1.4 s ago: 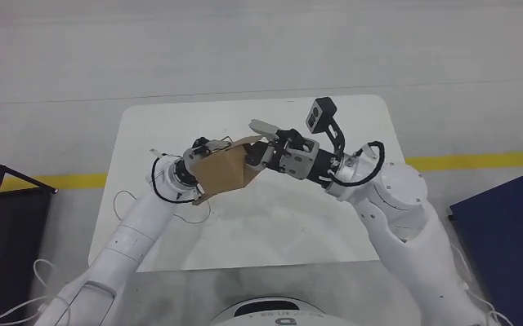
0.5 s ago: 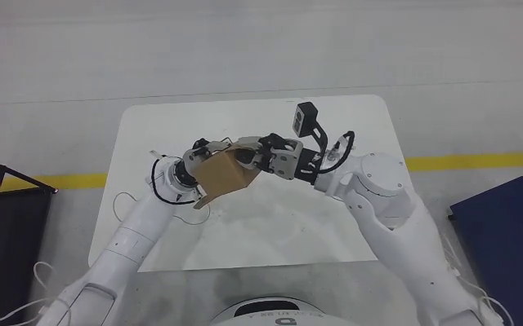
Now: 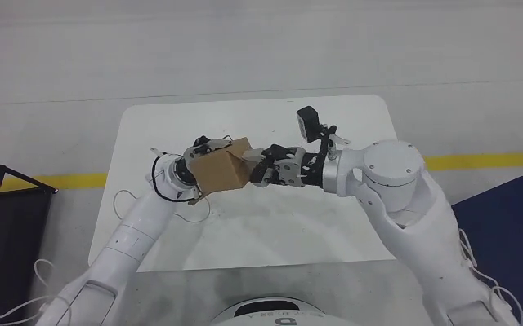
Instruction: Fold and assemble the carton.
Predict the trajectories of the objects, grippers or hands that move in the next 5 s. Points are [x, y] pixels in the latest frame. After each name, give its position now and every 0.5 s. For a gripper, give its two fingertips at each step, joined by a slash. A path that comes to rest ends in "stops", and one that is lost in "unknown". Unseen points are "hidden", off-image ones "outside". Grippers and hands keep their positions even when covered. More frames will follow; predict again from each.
brown cardboard carton: [221, 166] [221, 166] [221, 166] [221, 165] [222, 165] [229, 165] [222, 161] [219, 159] [234, 157] stops
robot's left gripper: [236, 145]/[229, 136] [232, 144]/[226, 134] [234, 144]/[227, 135] [237, 144]/[230, 134] [235, 144]/[228, 135] [234, 143]/[227, 133] [229, 141]/[222, 131] [223, 133]/[215, 124] [243, 130]/[237, 120] [247, 128]/[241, 118] [250, 129]/[244, 119]
robot's right gripper: [242, 149]/[253, 171] [230, 143]/[262, 181] [234, 148]/[260, 185] [232, 158]/[255, 195] [228, 167]/[249, 198] [241, 153]/[257, 185] [277, 132]/[281, 174] [286, 124]/[279, 170] [272, 125]/[272, 165] [261, 132]/[266, 160] [255, 141]/[262, 166]

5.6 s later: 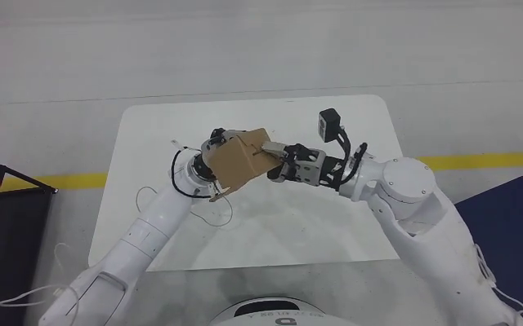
brown cardboard carton: [243, 159] [239, 158] [234, 175] [227, 180] [234, 184] [234, 184] [234, 184] [233, 178] [233, 171] stops
robot's left gripper: [250, 135]/[243, 124] [247, 135]/[241, 125] [263, 170]/[268, 165] [245, 184]/[257, 181] [249, 178]/[291, 152] [217, 163]/[202, 112] [204, 201]/[176, 160] [224, 200]/[195, 158] [232, 181]/[210, 144] [216, 174]/[180, 142] [195, 178]/[152, 148]
robot's right gripper: [264, 139]/[270, 167] [299, 131]/[295, 160] [352, 124]/[336, 153] [365, 139]/[345, 165] [336, 154]/[321, 180] [336, 148]/[316, 188] [260, 174]/[273, 182] [256, 175]/[273, 181] [247, 180]/[275, 173] [245, 184]/[280, 173] [215, 182]/[255, 153]

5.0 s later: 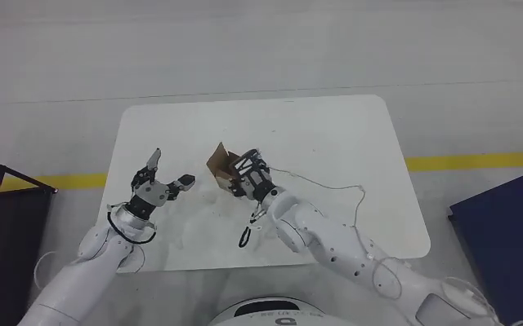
brown cardboard carton: [230, 171] [230, 171] [231, 172] [232, 172] [231, 172] [231, 172] [228, 173] [225, 173] [224, 169] [208, 166] [204, 165]
robot's left gripper: [195, 178]/[152, 148] [202, 178]/[162, 147] [212, 168]/[176, 135] [223, 169]/[192, 134] [217, 166]/[175, 135] [195, 175]/[145, 152] [202, 177]/[154, 153] [207, 170]/[161, 143] [207, 167]/[161, 141] [199, 167]/[150, 143] [160, 160]/[109, 137]
robot's right gripper: [215, 182]/[255, 153] [219, 179]/[258, 153] [226, 174]/[260, 154] [223, 171]/[249, 153] [224, 167]/[245, 152] [224, 158]/[243, 143] [222, 164]/[236, 151] [229, 159]/[229, 159] [225, 166]/[226, 165] [218, 167]/[225, 160] [215, 165]/[236, 155]

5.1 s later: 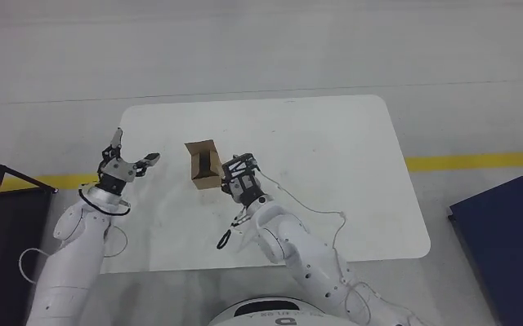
brown cardboard carton: [204, 165] [207, 167] [215, 175] [225, 177] [232, 179] [234, 179] [234, 179] stops
robot's left gripper: [159, 155]/[112, 128] [196, 145]/[173, 108] [215, 157]/[187, 121] [217, 169]/[183, 135] [214, 173]/[176, 141] [213, 179]/[176, 150] [211, 157]/[170, 122] [207, 178]/[200, 143] [212, 162]/[202, 126] [211, 168]/[196, 133] [211, 166]/[194, 131]
robot's right gripper: [213, 169]/[235, 158] [202, 192]/[249, 169] [215, 199]/[257, 178] [242, 177]/[283, 163] [239, 159]/[264, 165] [243, 153]/[255, 169] [247, 149]/[255, 168] [243, 154]/[250, 175] [251, 149]/[246, 173] [236, 139]/[230, 166] [226, 146]/[227, 175]

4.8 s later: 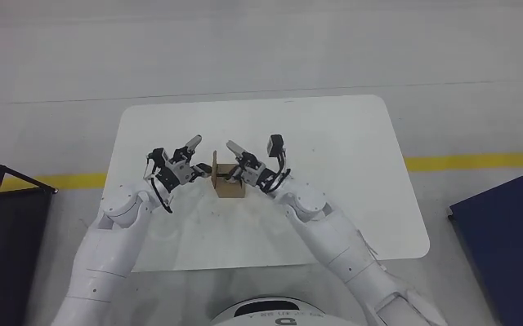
brown cardboard carton: [230, 178] [230, 178] [232, 179] [234, 187] [230, 196] [230, 196] [232, 196] [233, 195] [232, 194] [230, 193] [227, 190]
robot's left gripper: [211, 168]/[196, 133] [217, 162]/[198, 126] [227, 163]/[217, 125] [230, 163]/[227, 126] [234, 154]/[223, 117] [222, 189]/[210, 148] [234, 191]/[234, 150] [235, 192]/[236, 151] [235, 192]/[236, 151] [236, 187]/[233, 147] [212, 186]/[197, 146]
robot's right gripper: [230, 141]/[227, 169] [229, 142]/[227, 170] [248, 144]/[240, 170] [256, 147]/[251, 172] [259, 154]/[254, 177] [251, 172]/[251, 198] [253, 168]/[249, 195] [250, 171]/[247, 197] [245, 168]/[245, 194] [243, 164]/[242, 189] [238, 162]/[238, 186]

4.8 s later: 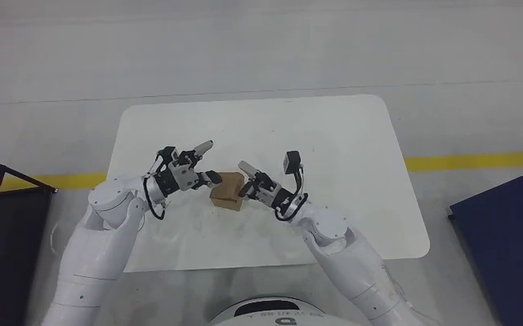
robot's left gripper: [221, 179]/[208, 138] [198, 186]/[178, 148] [200, 190]/[185, 152] [205, 192]/[194, 153] [208, 195]/[202, 156] [208, 203]/[215, 168] [209, 203]/[217, 168] [210, 203]/[218, 169] [208, 205]/[220, 170] stops
robot's right gripper: [242, 162]/[241, 186] [238, 162]/[239, 186] [235, 162]/[236, 186] [232, 161]/[233, 185] [232, 160]/[234, 183] [233, 158]/[234, 182] [237, 156]/[239, 179] [229, 159]/[234, 182] [236, 155]/[241, 179] [229, 158]/[235, 181] [229, 157]/[235, 181]

